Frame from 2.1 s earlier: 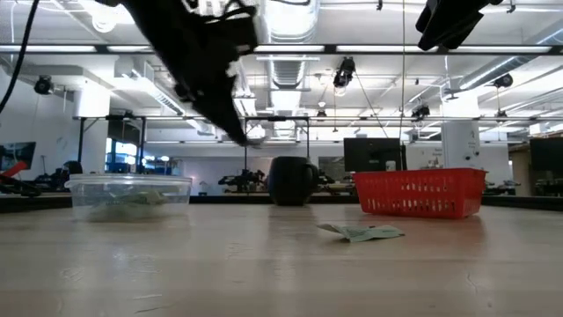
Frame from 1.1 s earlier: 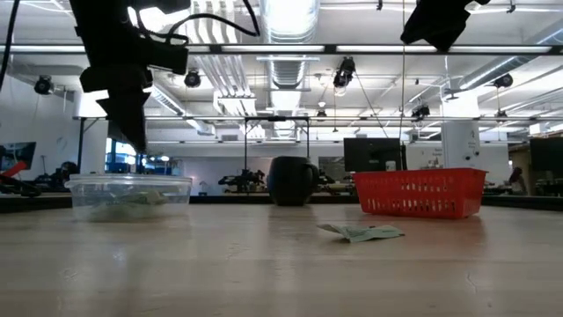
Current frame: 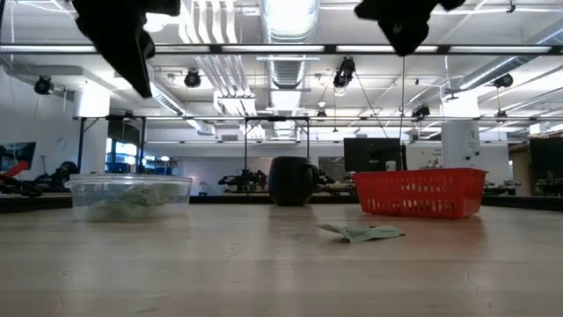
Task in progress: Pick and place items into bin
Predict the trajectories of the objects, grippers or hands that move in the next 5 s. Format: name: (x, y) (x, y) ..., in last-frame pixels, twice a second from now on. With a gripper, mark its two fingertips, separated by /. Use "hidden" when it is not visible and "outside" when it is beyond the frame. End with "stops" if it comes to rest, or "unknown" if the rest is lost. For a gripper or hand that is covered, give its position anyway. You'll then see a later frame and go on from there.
crumpled banknote: (361, 232) (361, 232) (361, 232) (361, 230) (361, 228) (362, 191) (354, 99) (368, 75) (400, 105) (417, 142) (414, 193)
robot's left gripper: (148, 97)/(146, 93) (151, 67)/(149, 60) (150, 87)/(148, 82) (150, 87)/(148, 83) (151, 87)/(148, 83) (153, 87)/(151, 82) (158, 84)/(156, 79) (171, 79)/(171, 75) (178, 75)/(179, 71) (181, 73)/(182, 68) (217, 40)/(221, 30)
robot's right gripper: (363, 1)/(359, 11) (352, 94)/(335, 113) (352, 190)/(330, 194) (342, 254)/(324, 246) (351, 244)/(342, 239) (341, 209)/(341, 209) (317, 92)/(317, 92) (360, 69)/(360, 69) (399, 124)/(399, 124) (398, 127)/(399, 126) (385, 108)/(388, 109)

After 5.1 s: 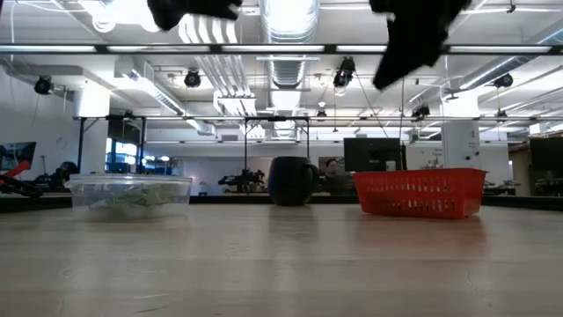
robot's left gripper: (233, 20)/(237, 9) outside outside (165, 11)/(159, 2) (147, 22)/(141, 12) (136, 30)/(129, 20) (136, 32)/(129, 23) (140, 71)/(133, 63) (140, 79)/(133, 71) (138, 92)/(132, 84) (140, 83)/(133, 77)
robot's right gripper: (377, 90)/(380, 93) outside outside outside/(439, 1) (450, 16)/(446, 22) (450, 30)/(446, 35) (437, 44)/(435, 48) (435, 69)/(433, 73) (436, 92)/(434, 96) stops

